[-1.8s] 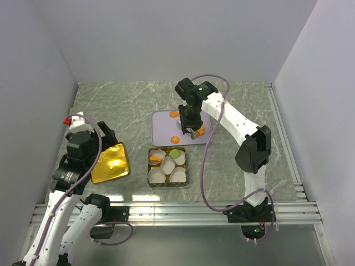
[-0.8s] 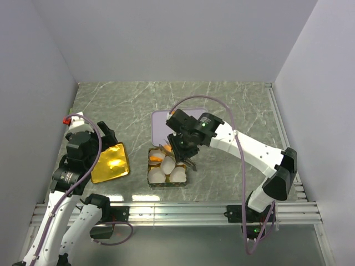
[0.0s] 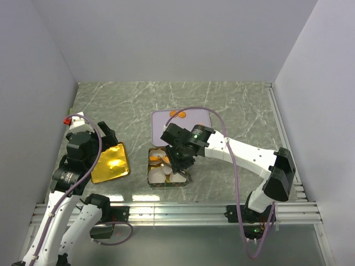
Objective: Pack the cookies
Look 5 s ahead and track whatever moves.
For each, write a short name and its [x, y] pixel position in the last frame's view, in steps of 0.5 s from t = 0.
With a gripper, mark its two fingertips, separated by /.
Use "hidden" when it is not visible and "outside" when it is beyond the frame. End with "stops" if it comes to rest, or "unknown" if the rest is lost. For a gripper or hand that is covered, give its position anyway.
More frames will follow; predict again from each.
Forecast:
metal tongs: [175, 168] [175, 167] [176, 151] [180, 136] [197, 125] [202, 123] [202, 123] [203, 124] [203, 125] [202, 121] [193, 116]
orange fish-shaped cookie: [201, 130] [201, 130] [201, 130] [201, 130] [201, 130] [201, 130] [201, 130] [201, 130] [201, 130] [200, 125] [184, 118]
robot's right gripper: [175, 172]/[181, 170] [173, 173]/[183, 169] [173, 167]/[183, 164] [178, 139]/[188, 137] [195, 129]/[205, 129] [198, 130]/[207, 130] [198, 131]/[207, 131] [198, 130]/[207, 131] [198, 132]/[207, 133] [199, 129]/[205, 130] [191, 120]/[196, 121]

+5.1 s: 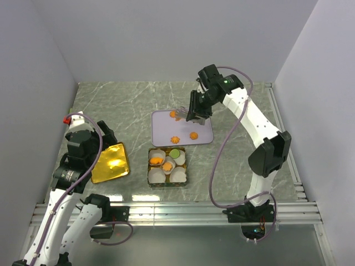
metal tongs: [190, 116] [174, 139] [173, 153] [175, 161] [175, 165] [175, 167] [174, 168] [170, 156] [181, 132] [193, 132] [198, 136]
orange fish-shaped cookie: [179, 117] [153, 141] [149, 159] [152, 165] [153, 170] [153, 173] [158, 177] stops
robot's right gripper: [187, 120]/[192, 122] [172, 143]/[177, 143] [172, 159]/[177, 158] [176, 166]/[180, 166] [175, 169]/[179, 169] [175, 172]/[179, 172] [174, 173]/[182, 172] [171, 163]/[179, 160] [178, 136]/[188, 134] [196, 138]/[207, 138] [195, 141]/[205, 140]

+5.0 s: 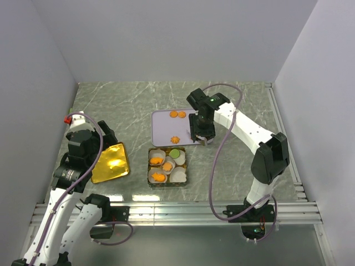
metal tongs: [197, 136] [198, 138] [198, 138] [197, 132] [194, 132] [192, 148] [193, 162] [197, 170] [197, 175] [196, 169] [196, 148]
round orange cookie: hidden hidden hidden hidden [186, 128] [178, 143] [176, 156] [179, 165] [179, 170] stops
robot's right gripper: [195, 141]/[205, 141] [195, 145]/[205, 144] [196, 145]/[203, 145] [195, 134]/[202, 134] [190, 130]/[197, 131] [189, 149]/[195, 148] [193, 169]/[199, 167] [195, 176]/[200, 174] [196, 182]/[202, 180] [194, 181]/[202, 178] [193, 156]/[202, 154]

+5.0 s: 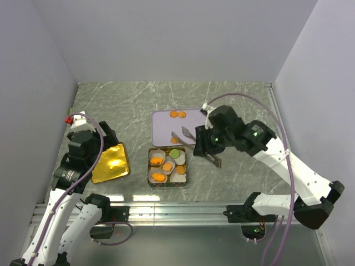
metal tongs: [196, 147] [228, 119] [236, 115] [236, 122] [232, 117] [232, 114] stops
robot's left gripper: [94, 138]/[114, 131] [93, 138]/[113, 131] [93, 138]/[113, 131] [93, 138]/[113, 131] [93, 138]/[113, 131] [92, 139]/[113, 131] [94, 139]/[115, 131] [101, 142]/[121, 135] [110, 144]/[130, 140] [120, 151]/[135, 149] [124, 158]/[133, 156]
robot's right gripper: [194, 153]/[203, 151] [220, 126]/[227, 128] [229, 125]/[236, 128] [231, 128]/[237, 132] [224, 119]/[232, 124] [224, 115]/[234, 121] [227, 106]/[240, 115] [196, 123]/[212, 129] [203, 134]/[218, 142] [206, 137]/[222, 143] [211, 143]/[226, 149]

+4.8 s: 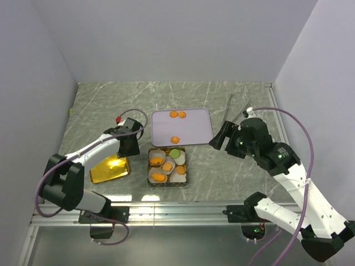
green Santa lid with gold inside: [109, 163] [110, 163] [116, 122] [128, 83] [155, 69] [165, 73] [165, 80] [167, 87] [176, 100] [177, 114] [181, 124]
robot's left gripper: [124, 156]/[134, 154] [128, 159]/[129, 159] [132, 127]/[132, 127] [137, 79]/[137, 79] [153, 73]/[153, 73] [156, 75]/[156, 75] [153, 84]/[153, 84] [147, 91]/[147, 91] [149, 101]/[148, 100] [151, 110]/[150, 107] [146, 128]/[150, 120]
robot's right gripper: [210, 142]/[226, 148] [212, 147]/[227, 152] [207, 136]/[223, 141] [200, 94]/[209, 103] [193, 77]/[191, 88] [189, 73]/[185, 83] [176, 79]/[172, 89] [177, 91]/[172, 96] [186, 104]/[182, 106] [180, 112]/[180, 113] [187, 119]/[187, 120]

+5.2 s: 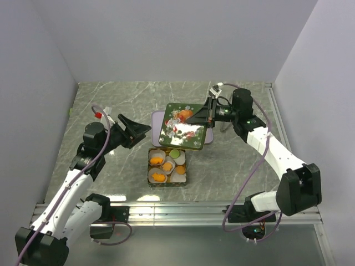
green Santa lid with gold inside: [184, 126] [176, 145] [167, 152] [165, 159] [165, 163] [166, 164] [169, 165] [175, 165] [173, 165] [176, 165] [177, 165]
square tin with paper cups: [167, 167] [167, 167] [167, 167] [167, 167] [168, 167] [170, 167] [171, 167] [177, 167] stops
robot's left gripper: [145, 135]/[150, 127] [138, 144]/[146, 136] [139, 162]/[147, 155] [141, 164]/[149, 157] [142, 166]/[151, 159] [147, 171]/[156, 166] [148, 171]/[156, 166] [151, 169]/[159, 164] [155, 168]/[163, 164] [157, 166]/[166, 162] [158, 166]/[167, 162]
robot's right gripper: [186, 121]/[187, 121] [176, 140]/[177, 140] [168, 146]/[168, 146] [164, 153]/[164, 154] [166, 157]/[166, 158] [167, 159]/[169, 161] [170, 159]/[176, 164] [179, 158]/[189, 163] [188, 155]/[200, 160] [207, 163]/[213, 165] [197, 171]/[200, 172]

